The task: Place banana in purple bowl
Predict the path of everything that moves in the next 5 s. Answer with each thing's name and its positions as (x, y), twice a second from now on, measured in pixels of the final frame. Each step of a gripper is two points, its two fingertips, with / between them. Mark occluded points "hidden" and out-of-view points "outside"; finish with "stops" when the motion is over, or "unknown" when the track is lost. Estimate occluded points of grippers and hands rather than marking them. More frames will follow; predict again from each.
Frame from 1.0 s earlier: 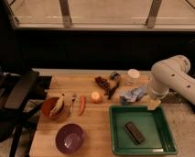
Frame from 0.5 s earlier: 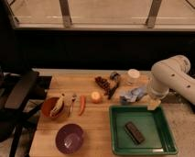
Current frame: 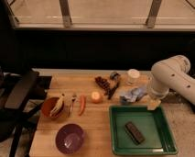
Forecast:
robot's right gripper: (150, 110)/(145, 92) (150, 110)/(145, 92) (150, 110)/(145, 92) (142, 107)/(136, 89) (122, 104)/(112, 86) (109, 105)/(99, 87) (108, 105)/(96, 87) (90, 104)/(76, 89) (75, 107)/(60, 95) (69, 105)/(55, 94) (70, 104)/(57, 92)

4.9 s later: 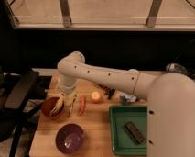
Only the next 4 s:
peeled banana: (58, 106) (58, 106) (58, 106) (57, 106) (56, 106) (58, 107) (63, 114) (70, 123) (72, 132)
robot's right gripper: (69, 105)/(56, 93) (70, 101)/(57, 90) (70, 102)/(58, 91) (66, 104)/(56, 95) (61, 101)/(59, 100) (64, 97)/(63, 96) (71, 106)/(70, 105) (78, 116)/(77, 115) (82, 128)/(75, 122)

